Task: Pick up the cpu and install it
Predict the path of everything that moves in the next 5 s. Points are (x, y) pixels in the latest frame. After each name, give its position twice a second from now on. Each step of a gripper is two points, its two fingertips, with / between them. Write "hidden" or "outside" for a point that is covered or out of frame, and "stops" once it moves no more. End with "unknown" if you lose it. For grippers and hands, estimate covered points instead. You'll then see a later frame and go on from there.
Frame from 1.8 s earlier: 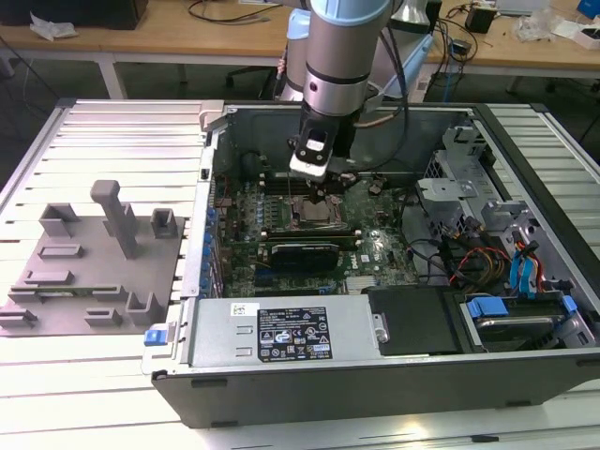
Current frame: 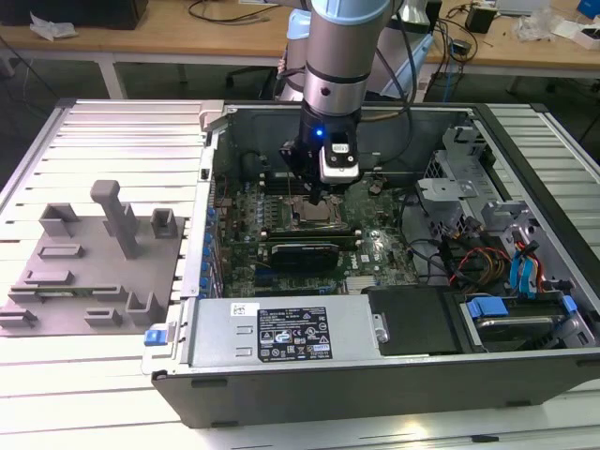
gripper: (316, 202)/(315, 202) (316, 202)/(315, 202) (316, 202)/(315, 202) (316, 203)/(315, 203) (316, 203)/(315, 203) (316, 203)/(315, 203) (317, 204)/(317, 204) (318, 204)/(317, 205) (317, 206)/(317, 206) (312, 208)/(312, 208) (306, 211)/(305, 211)

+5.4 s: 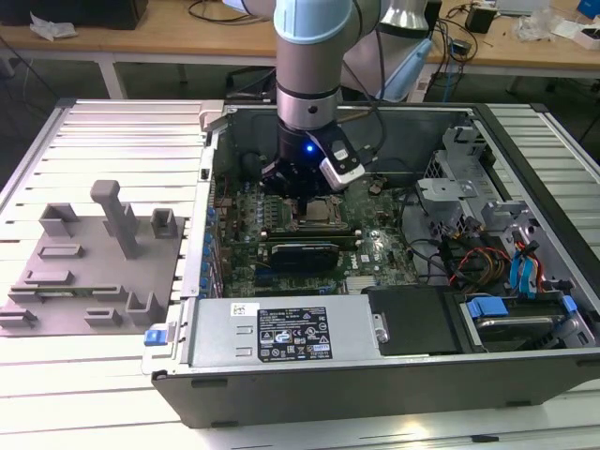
gripper: (302, 212)/(301, 212) (298, 213)/(298, 213) (297, 214)/(297, 214) (297, 215)/(297, 215) (297, 215)/(297, 215) (297, 214)/(297, 214) (297, 212)/(297, 212) (298, 206)/(297, 206) (306, 206)/(305, 206) (319, 205)/(318, 205) (319, 202)/(319, 202)

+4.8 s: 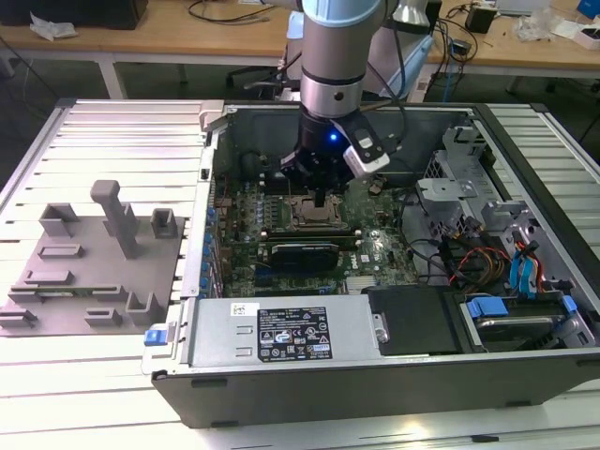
gripper: (319, 204)/(319, 204) (320, 197)/(319, 197) (320, 197)/(320, 197) (320, 197)/(320, 197) (320, 197)/(320, 197) (321, 188)/(321, 188) (321, 188)/(321, 188) (317, 188)/(317, 188) (309, 188)/(309, 188) (298, 188)/(298, 188) (289, 188)/(289, 188)

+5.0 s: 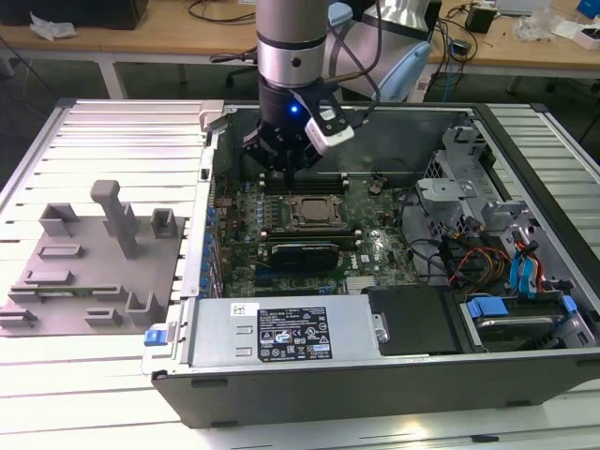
metal CPU socket lever: (289, 185) (289, 185) (289, 185) (289, 185) (289, 185) (289, 185) (295, 185) (301, 186) (307, 186) stops
gripper: (289, 188)/(289, 188) (285, 186)/(285, 186) (280, 176)/(279, 176) (277, 168)/(277, 168) (278, 167)/(278, 167) (280, 168)/(280, 168) (282, 169)/(282, 169) (285, 171)/(284, 171) (288, 172)/(287, 172) stops

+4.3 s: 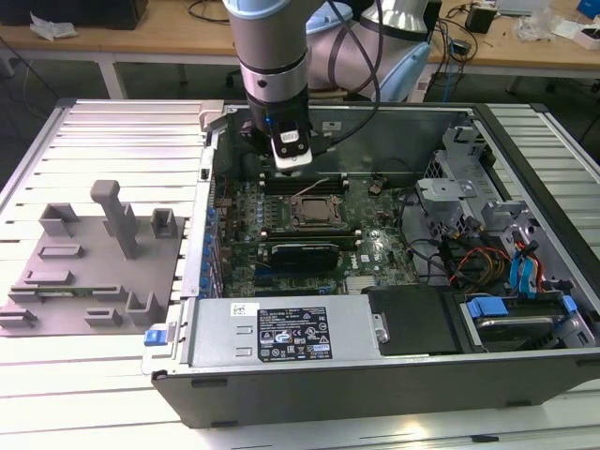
gripper: (289, 173)/(289, 173) (290, 173)/(289, 173) (293, 176)/(292, 176) (296, 178)/(296, 178) (302, 181)/(302, 181) (305, 182)/(305, 182) (306, 182)/(305, 182) (309, 183)/(308, 183) stops

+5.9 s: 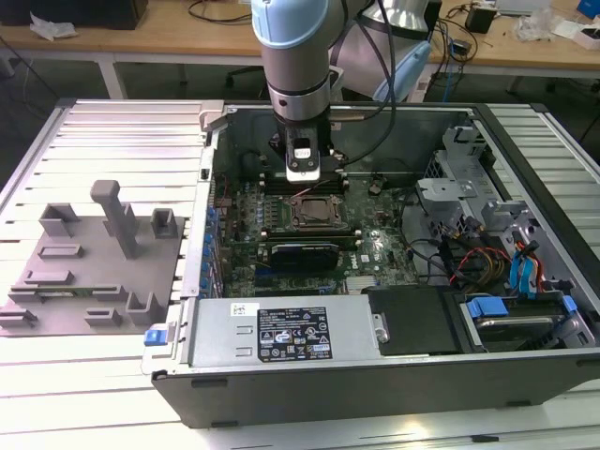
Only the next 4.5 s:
gripper: (312, 185)/(312, 185) (312, 185)/(312, 184) (312, 184)/(312, 184) (313, 184)/(312, 184) (314, 185)/(314, 185) (317, 186)/(317, 186) (317, 189)/(317, 189) (318, 193)/(318, 193) stops

